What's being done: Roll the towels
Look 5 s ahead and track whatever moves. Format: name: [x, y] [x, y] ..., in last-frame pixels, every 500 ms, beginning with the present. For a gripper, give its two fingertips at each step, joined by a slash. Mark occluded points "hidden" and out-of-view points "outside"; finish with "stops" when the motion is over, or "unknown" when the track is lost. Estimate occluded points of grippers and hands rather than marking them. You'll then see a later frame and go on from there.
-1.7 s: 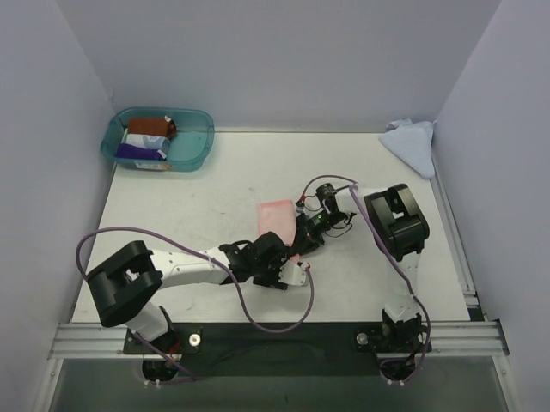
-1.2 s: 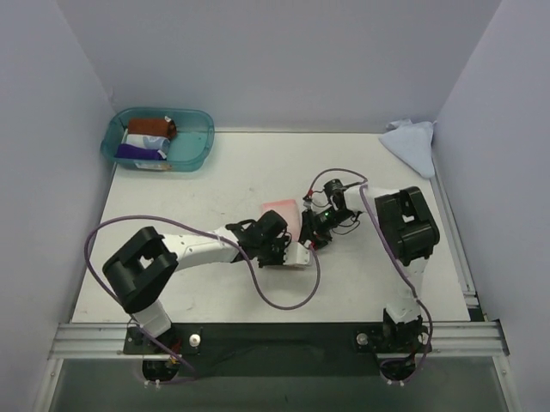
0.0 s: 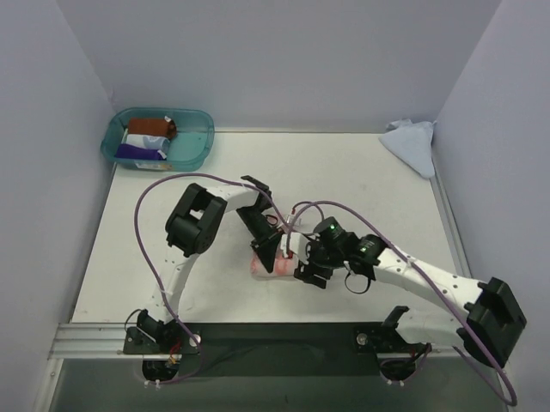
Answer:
pink towel: [274, 252] [268, 251] [262, 252] [259, 253] [257, 255] [256, 257] [255, 261] [255, 262] [255, 262] [257, 258] [258, 256]
robot's left gripper: [271, 271]/[272, 272] [263, 270]/[264, 270] [258, 271]/[259, 271] [258, 271]/[259, 271] [253, 266]/[255, 265] [207, 229]/[210, 231] [216, 250]/[220, 270] [245, 258]/[242, 282] [247, 268]/[245, 276] [250, 270]/[248, 278] [249, 264]/[249, 269]
robot's right gripper: [305, 279]/[307, 263] [282, 277]/[284, 259] [274, 275]/[277, 259] [268, 274]/[270, 260] [267, 273]/[268, 270] [264, 275]/[264, 272] [259, 277]/[260, 276] [259, 279]/[260, 278] [260, 277]/[261, 276] [287, 237]/[294, 232] [316, 238]/[324, 231]

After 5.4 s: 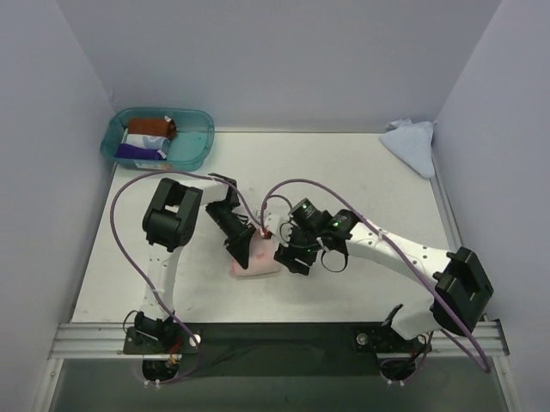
pink towel: [255, 259] [252, 259] [249, 257] [248, 260] [253, 268] [254, 268] [256, 267] [257, 268] [255, 268] [252, 270] [245, 266]
robot's left gripper: [247, 267]/[247, 268] [246, 267]/[246, 268] [241, 258]/[242, 259] [203, 226]/[206, 233] [232, 264]/[229, 287] [249, 266]/[246, 278] [251, 274]/[250, 278] [253, 267]/[252, 270] [251, 266]/[251, 268] [248, 269]/[248, 270] [236, 259]/[238, 261]
robot's right gripper: [292, 270]/[296, 255] [266, 275]/[266, 256] [262, 264]/[262, 261] [259, 269]/[259, 267] [260, 278]/[260, 278] [262, 278]/[263, 278] [277, 256]/[282, 253] [311, 256]/[316, 249] [286, 274]/[288, 260] [268, 274]/[270, 258] [262, 268]/[262, 266]

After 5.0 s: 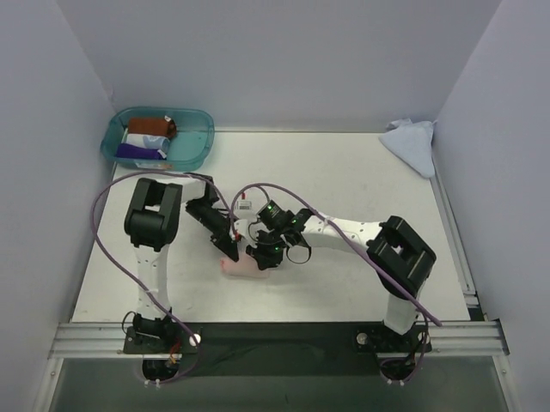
pink towel: [245, 266] [243, 267] [243, 268] [244, 267] [246, 263] [232, 260] [186, 165] [181, 141] [191, 145] stops
robot's left gripper: [236, 258]/[238, 260] [195, 226]/[201, 237] [231, 267]/[224, 296] [244, 251]/[238, 278] [253, 255]/[246, 274] [239, 258]/[238, 266] [182, 150]/[190, 154] [170, 129]/[178, 130] [190, 148]/[197, 149] [186, 148]/[201, 149] [184, 148]/[202, 149]
robot's right gripper: [262, 268]/[262, 266] [260, 269]/[260, 267] [258, 271]/[259, 270] [259, 271]/[260, 271] [260, 271]/[261, 271] [273, 251]/[284, 248] [308, 225]/[323, 222] [311, 227]/[325, 226] stops

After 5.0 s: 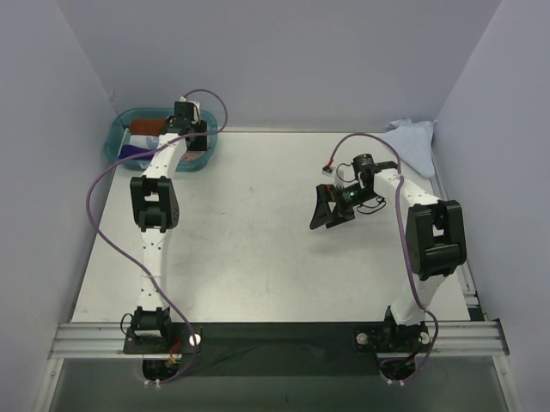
light blue towel: [412, 146] [412, 146] [412, 146] [412, 146] [412, 146] [385, 165] [308, 216] [259, 250] stops
robot's left gripper: [184, 148]/[202, 149] [183, 141]/[203, 141] [178, 125]/[204, 129] [193, 129]/[219, 142] [190, 143]/[215, 156] [184, 143]/[211, 154] [187, 183]/[211, 190] [245, 250]/[252, 260] [255, 258]/[264, 270] [261, 264]/[270, 276] [270, 266]/[270, 266]
robot's right gripper: [311, 228]/[326, 227] [311, 228]/[326, 228] [325, 199]/[344, 197] [391, 162]/[416, 155] [409, 169]/[427, 158] [409, 176]/[409, 176] [286, 228]/[303, 212] [325, 227]/[339, 227] [306, 221]/[320, 221] [296, 220]/[308, 219] [302, 226]/[302, 226]

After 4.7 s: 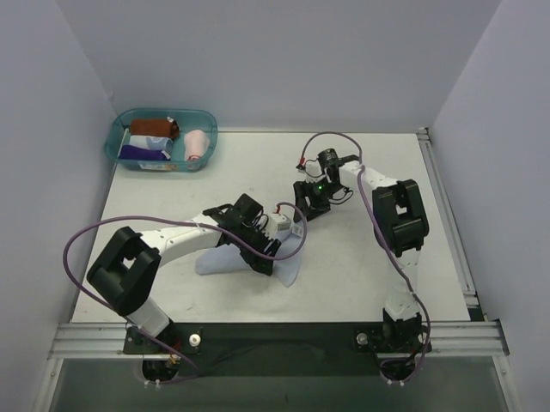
light blue towel: [259, 250] [263, 242] [288, 201] [286, 214] [285, 249] [289, 232] [290, 225] [290, 225] [289, 225] [288, 227] [282, 234]
robot's left gripper: [264, 264]/[272, 274] [262, 254]/[262, 254] [201, 193]/[201, 193] [185, 193]/[185, 194] [186, 219]/[186, 219] [215, 207]/[216, 207] [207, 190]/[217, 196] [214, 247]/[214, 247] [216, 254]/[216, 254] [216, 256]/[216, 256] [206, 262]/[206, 262]
robot's right gripper: [296, 222]/[305, 221] [311, 222]/[311, 222] [366, 175]/[366, 175] [381, 191]/[382, 190] [381, 224]/[381, 224] [358, 201]/[359, 201] [360, 191]/[375, 188] [360, 243]/[361, 243] [359, 250]/[359, 249] [361, 254]/[361, 254] [359, 263]/[359, 263]

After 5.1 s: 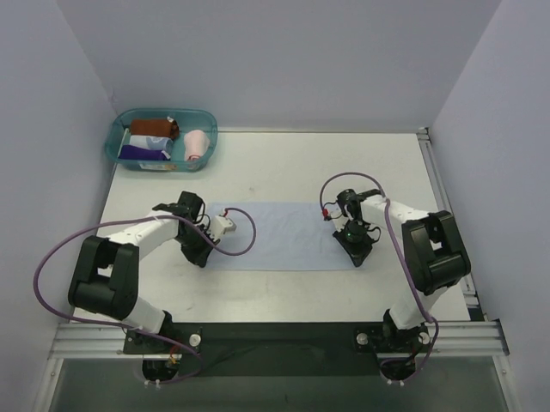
robot's left gripper: [203, 265]/[203, 265] [199, 220]/[204, 226] [204, 203]/[209, 208] [204, 204]/[210, 209] [201, 204]/[207, 208] [201, 204]/[206, 207] [202, 203]/[207, 207] [201, 195]/[208, 199] [207, 203]/[209, 204] [210, 201]/[211, 202] [203, 212]/[204, 213]
robot's right gripper: [358, 266]/[359, 265] [358, 218]/[368, 215] [348, 205]/[357, 203] [347, 212]/[353, 211] [348, 212]/[348, 212] [349, 212]/[349, 212] [350, 212]/[350, 212] [350, 212]/[350, 212] [351, 212]/[351, 212] [356, 202]/[356, 202] [362, 214]/[362, 214]

